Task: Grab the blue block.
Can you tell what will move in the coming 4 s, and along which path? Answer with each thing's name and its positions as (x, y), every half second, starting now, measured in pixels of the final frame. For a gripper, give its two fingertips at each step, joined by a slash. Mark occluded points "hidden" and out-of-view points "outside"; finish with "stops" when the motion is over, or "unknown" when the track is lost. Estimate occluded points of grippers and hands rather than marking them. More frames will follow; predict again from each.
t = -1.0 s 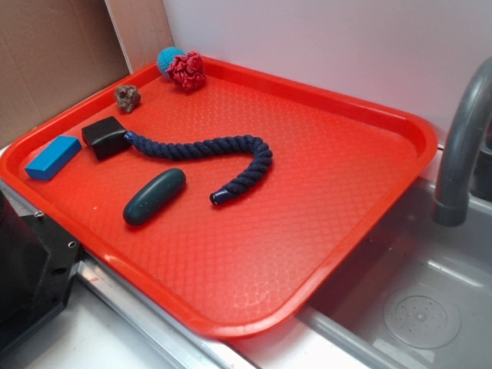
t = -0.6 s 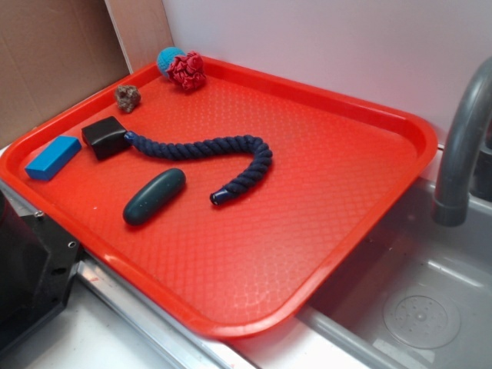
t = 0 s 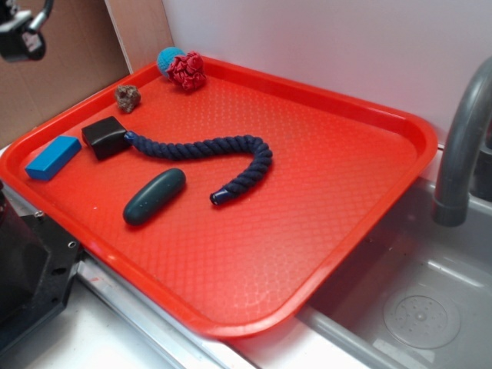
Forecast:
blue block: (53, 158) (53, 158) (53, 158) (53, 158) (54, 156) (57, 168) (45, 146) (26, 93) (8, 39)
black box: (106, 138) (106, 138) (106, 138) (106, 138) (118, 131) stops
robot gripper: (0, 60)/(15, 58) (1, 81)/(8, 80) (8, 119)/(34, 118) (23, 137)/(57, 143) (40, 143)/(76, 155) (48, 158)/(81, 166) (33, 141)/(64, 141) (17, 86)/(46, 87) (0, 32)/(28, 32)

